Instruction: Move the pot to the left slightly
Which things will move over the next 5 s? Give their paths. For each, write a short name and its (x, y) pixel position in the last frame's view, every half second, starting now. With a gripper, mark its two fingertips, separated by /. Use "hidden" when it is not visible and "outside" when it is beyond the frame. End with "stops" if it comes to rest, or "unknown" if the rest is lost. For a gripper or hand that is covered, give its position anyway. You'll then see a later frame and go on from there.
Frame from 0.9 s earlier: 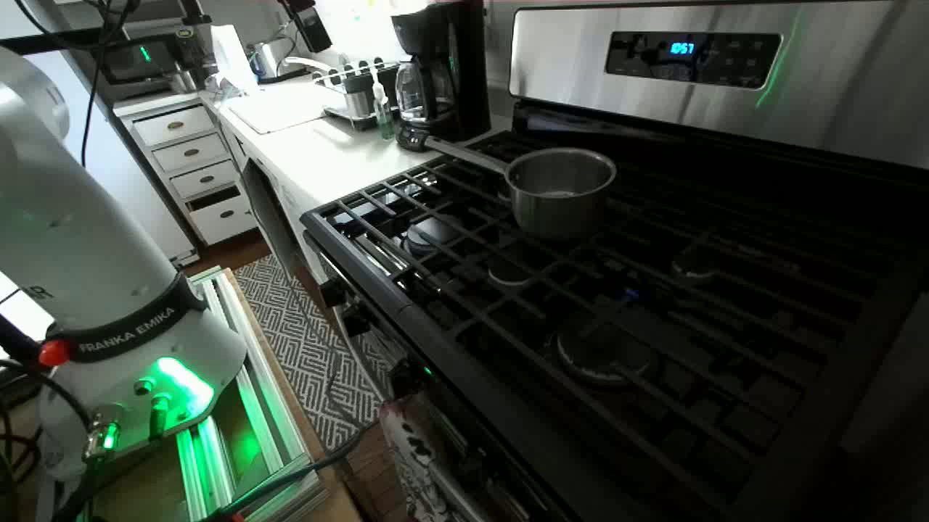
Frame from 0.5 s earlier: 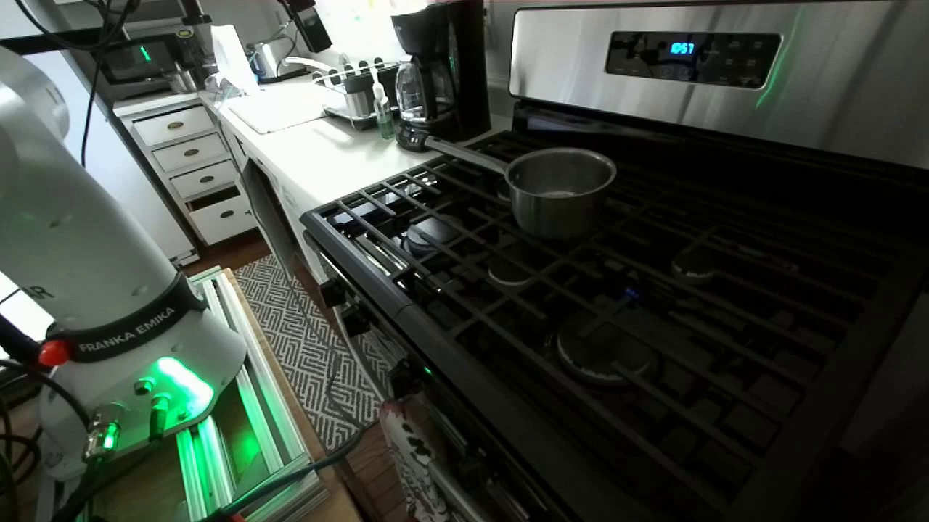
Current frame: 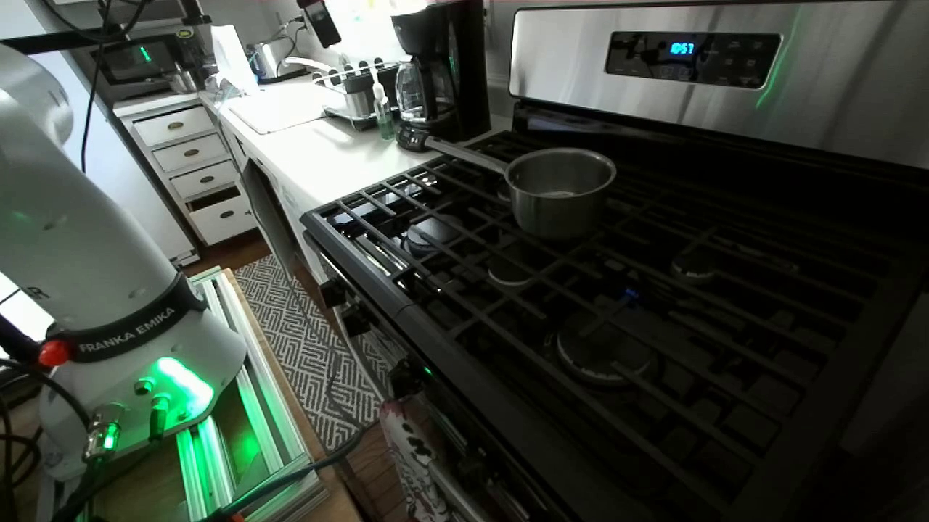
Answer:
gripper: (333, 45)/(334, 42) (415, 32)/(419, 23) (480, 76)/(477, 61) (517, 105)/(514, 85) (520, 126)/(517, 106) (532, 158)/(529, 136) (550, 168)/(546, 145) (567, 176)/(563, 157) (569, 171)/(568, 165) (565, 169)/(565, 167) (546, 162)/(545, 160)

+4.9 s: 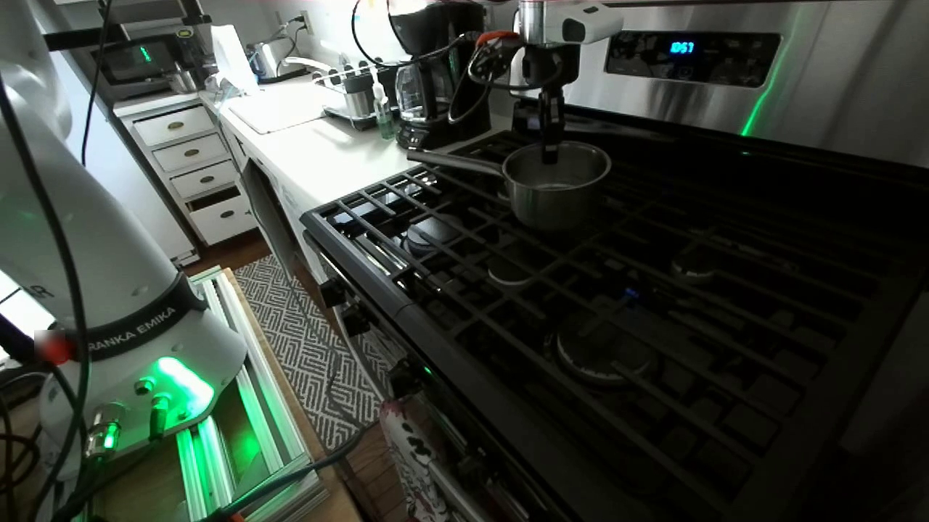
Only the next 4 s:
steel saucepan: (547, 181) (518, 167) (493, 156) stops
gripper: (551, 164)/(550, 162) (514, 147)/(513, 145) (492, 142)/(491, 141) (489, 147)/(488, 146) (484, 147)/(483, 146) (487, 146)/(484, 143) (496, 138)/(486, 128) (507, 101)/(497, 87) (509, 77)/(503, 61)

